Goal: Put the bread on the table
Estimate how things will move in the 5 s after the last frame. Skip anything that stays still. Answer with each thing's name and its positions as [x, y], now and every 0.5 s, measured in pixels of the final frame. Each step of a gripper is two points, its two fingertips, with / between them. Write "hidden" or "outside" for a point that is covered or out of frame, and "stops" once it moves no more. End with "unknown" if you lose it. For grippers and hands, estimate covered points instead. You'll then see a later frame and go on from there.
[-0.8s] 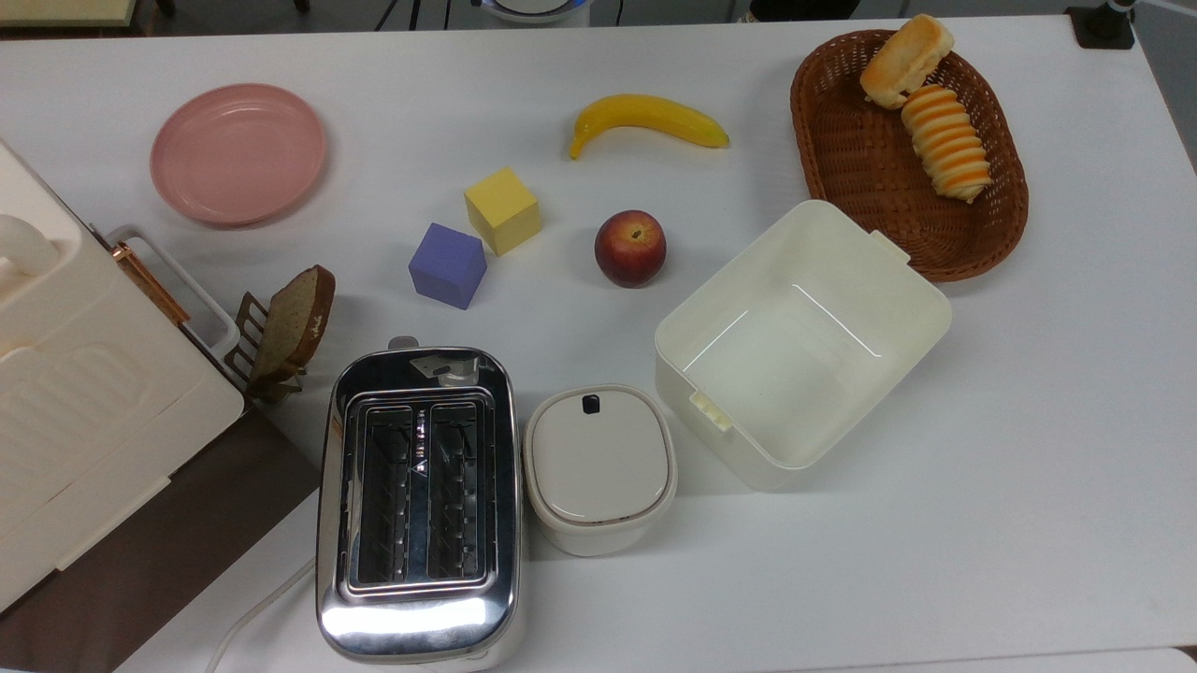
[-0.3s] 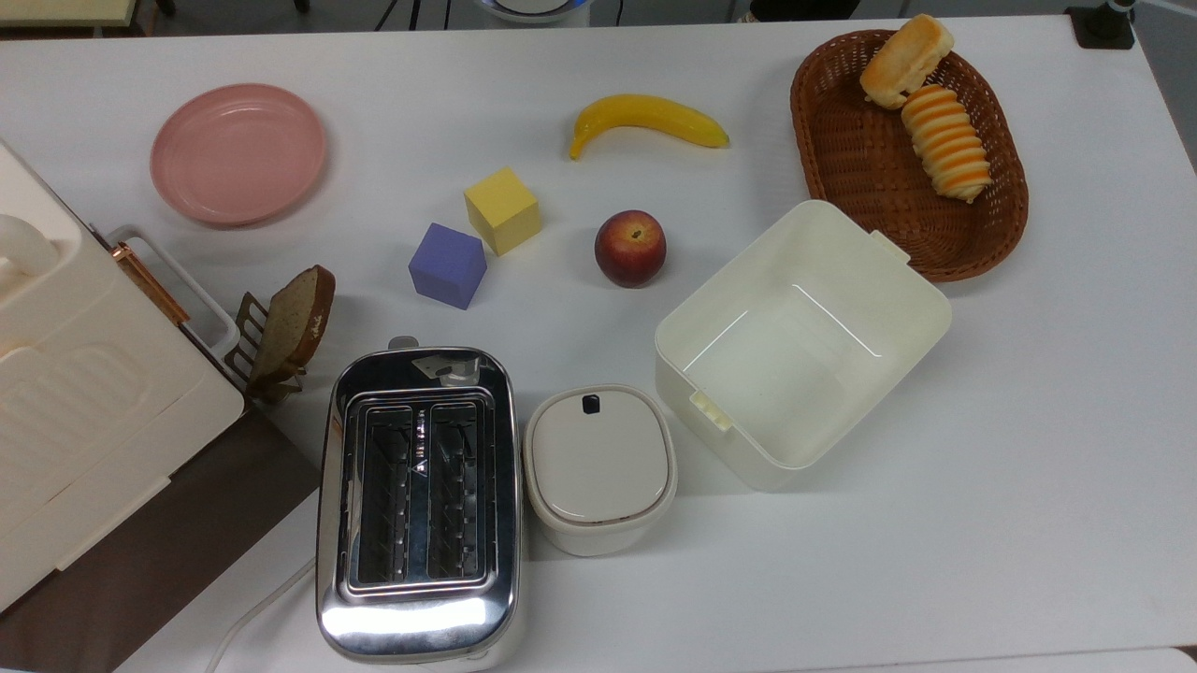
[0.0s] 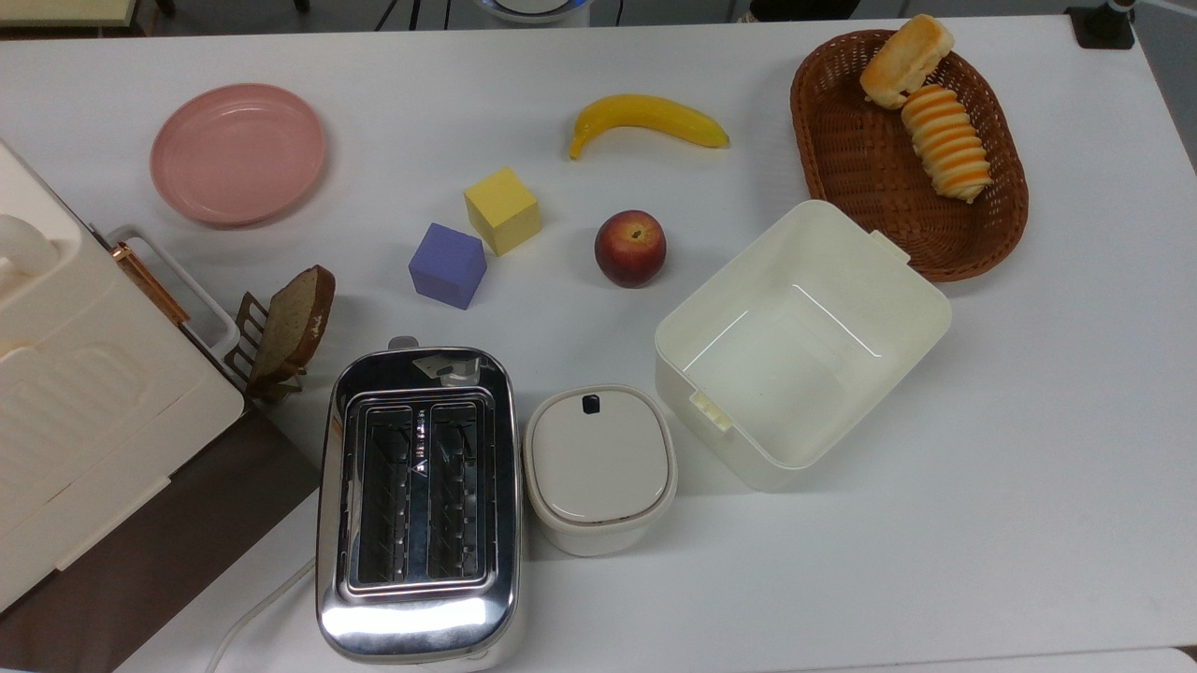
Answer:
plain golden bread roll: [907, 60] [907, 60] [907, 60] [907, 60] [907, 60] [901, 65] [887, 66] [842, 111] [786, 214] [730, 282] [612, 182]
gripper: outside outside outside outside [861, 32]/[937, 51] [879, 49]/[941, 66] [894, 64]/[902, 66] [857, 73]/[865, 75] [786, 209]/[794, 212] [741, 269]/[748, 272] [616, 161]/[627, 163]

